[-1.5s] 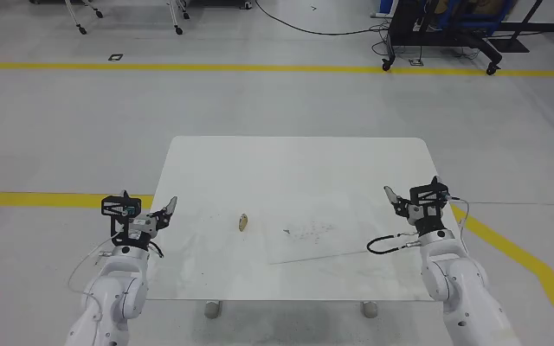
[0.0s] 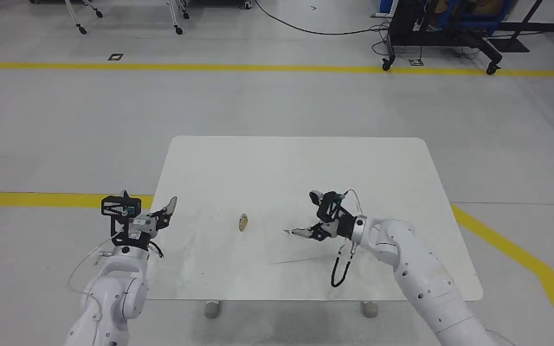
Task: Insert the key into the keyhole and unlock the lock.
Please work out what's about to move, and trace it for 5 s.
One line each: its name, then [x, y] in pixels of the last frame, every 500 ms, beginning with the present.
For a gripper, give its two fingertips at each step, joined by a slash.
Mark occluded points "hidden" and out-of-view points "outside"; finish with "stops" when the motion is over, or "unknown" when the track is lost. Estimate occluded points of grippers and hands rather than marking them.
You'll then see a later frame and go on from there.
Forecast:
small silver key: [287, 231] hidden hidden hidden hidden [289, 219] [295, 195] [305, 183] [305, 183] [302, 185] [290, 194]
robot's left gripper: [124, 193]/[179, 199] [124, 193]/[179, 199] [124, 193]/[179, 199] [124, 193]/[179, 199] [124, 193]/[179, 199] [124, 193]/[179, 199] [124, 193]/[179, 199] [125, 193]/[181, 199] [241, 226]/[261, 217] [249, 236]/[251, 206] [256, 216]/[264, 199]
robot's right gripper: [293, 235]/[311, 194] [282, 255]/[287, 218] [284, 244]/[287, 227] [285, 235]/[285, 235] [285, 227]/[285, 227] [287, 219]/[288, 218] [293, 193]/[294, 193] [307, 180]/[307, 179] [307, 180]/[307, 179] [307, 180]/[307, 179] [274, 204]/[274, 204]

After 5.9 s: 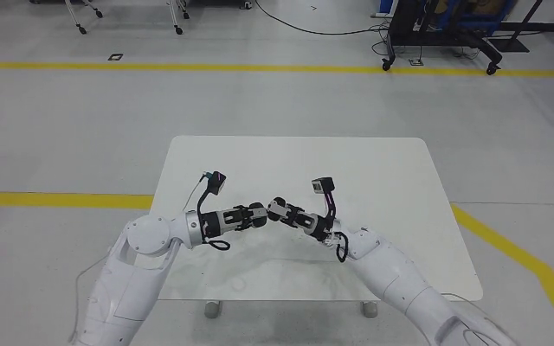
small silver key: [267, 209] [267, 208] [264, 202] [262, 197] [271, 215] [283, 236] [284, 239] [285, 240] [302, 223] [309, 216] [309, 216]
robot's left gripper: [269, 212]/[269, 212] [267, 210]/[267, 210] [264, 205]/[265, 205] [259, 201]/[259, 200] [260, 210]/[260, 210] [279, 239]/[279, 239] [281, 240]/[281, 240] [280, 240]/[281, 240] [267, 236]/[285, 239] [231, 213]/[262, 224] [217, 204]/[252, 232]
robot's right gripper: [268, 205]/[268, 205] [269, 204]/[269, 204] [272, 203]/[266, 202] [282, 204]/[268, 202] [287, 211]/[280, 212] [302, 232]/[291, 240] [287, 234]/[284, 238] [284, 241]/[284, 241] [310, 217]/[310, 217] stops

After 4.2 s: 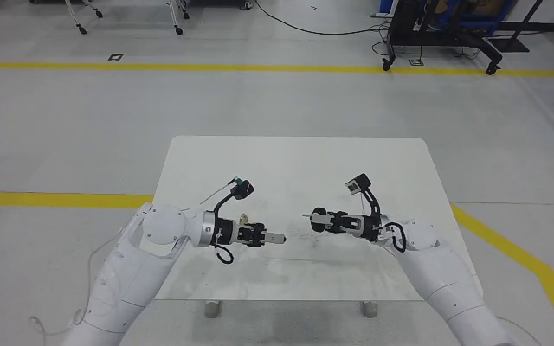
small silver key: [309, 216] [309, 216] [309, 216] [309, 216] [309, 216] [307, 214] [304, 210] [288, 181] [272, 186] [269, 189] [273, 196]
brass padlock: [243, 222] [243, 222] [243, 222] [244, 222] [244, 221] [249, 212] [258, 198] [278, 208] [266, 198] [263, 192] [262, 186]
robot's left gripper: [264, 235]/[285, 239] [218, 207]/[250, 229] [221, 206]/[255, 234] [236, 214]/[252, 226] [242, 221]/[242, 222] [250, 189]/[250, 189] [255, 192]/[255, 192] [278, 206]/[278, 205] [274, 193]/[274, 193] [271, 187]/[271, 186] [268, 178]/[268, 178]
robot's right gripper: [310, 217]/[310, 217] [310, 217]/[310, 217] [310, 217]/[310, 217] [310, 217]/[310, 217] [310, 217]/[310, 217] [310, 217]/[310, 217] [308, 217]/[308, 217] [289, 182]/[289, 182] [273, 187]/[273, 187] [271, 189]/[271, 189] [279, 196]/[279, 196]

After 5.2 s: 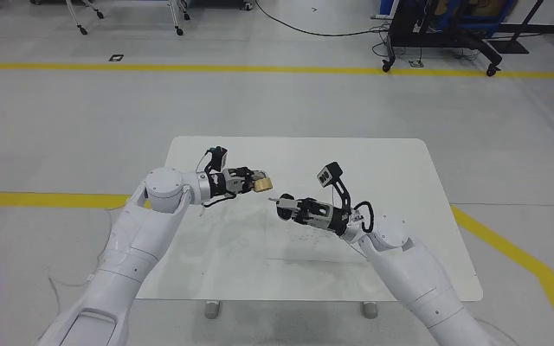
small silver key: [275, 201] [275, 196] [275, 191] [270, 190] [270, 189] [271, 187] [275, 185] [274, 190] [271, 195] stops
robot's right gripper: [276, 201]/[276, 202] [273, 198]/[273, 199] [274, 191]/[274, 191] [270, 189]/[270, 189] [269, 188]/[269, 188] [271, 185]/[271, 185] [277, 181]/[278, 181] [270, 190]/[271, 190] [267, 196]/[267, 196] stops

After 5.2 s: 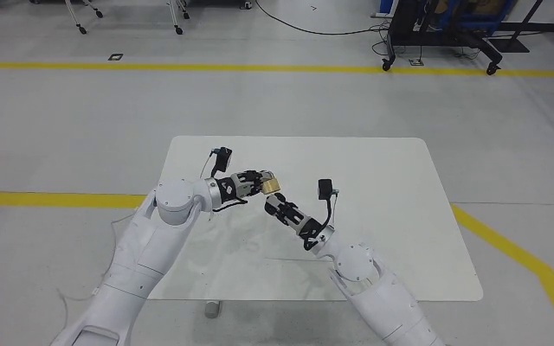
small silver key: [272, 195] [273, 194] [275, 193] [277, 192] [273, 187] [268, 191] [274, 195] [274, 189] [270, 183] [274, 189] [275, 189]
robot's right gripper: [267, 196]/[267, 196] [271, 195]/[271, 196] [273, 194]/[274, 198] [276, 192]/[276, 192] [276, 188]/[278, 203] [307, 186]/[282, 206] [271, 195]/[271, 195] [276, 183]/[276, 184] [292, 184]/[280, 197] [281, 183]/[270, 197] [273, 187]/[273, 187]

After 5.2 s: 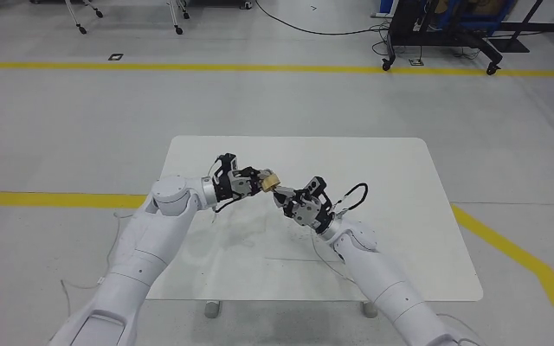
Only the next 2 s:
small silver key: [275, 189] [277, 183] [287, 200] [296, 216] [302, 226]
brass padlock: [268, 180] [270, 175] [279, 191] [289, 207] [294, 217]
robot's left gripper: [277, 176]/[277, 176] [275, 169]/[275, 168] [269, 165]/[269, 165] [286, 190]/[286, 190] [293, 217]/[295, 217]
robot's right gripper: [274, 185]/[274, 186] [278, 180]/[278, 181] [293, 170]/[274, 190] [383, 161]/[344, 180] [395, 162]/[356, 180]

